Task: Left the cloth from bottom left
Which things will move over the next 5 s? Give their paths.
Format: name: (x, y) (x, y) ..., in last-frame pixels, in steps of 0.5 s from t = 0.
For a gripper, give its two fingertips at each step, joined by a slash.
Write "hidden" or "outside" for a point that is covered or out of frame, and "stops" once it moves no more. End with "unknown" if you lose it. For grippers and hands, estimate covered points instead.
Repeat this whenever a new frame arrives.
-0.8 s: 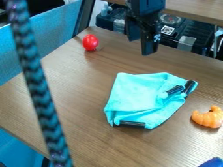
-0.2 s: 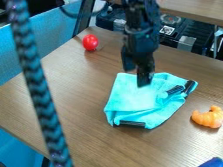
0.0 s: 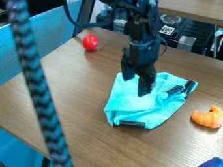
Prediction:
turquoise cloth with black tape: (146, 99) (146, 98) (150, 91) (160, 76) (158, 76) (138, 97) (126, 109) (143, 92) (162, 72) (154, 80) (142, 98)
black robot gripper: (129, 79)/(144, 95) (124, 88)/(140, 104) (126, 88)/(142, 102) (137, 74)/(152, 86) (135, 74)/(151, 86) (113, 92)/(127, 107) (101, 101)/(114, 118) (120, 86)/(135, 99) (140, 69)/(158, 79) (130, 79)/(147, 90) (113, 96)/(128, 110)

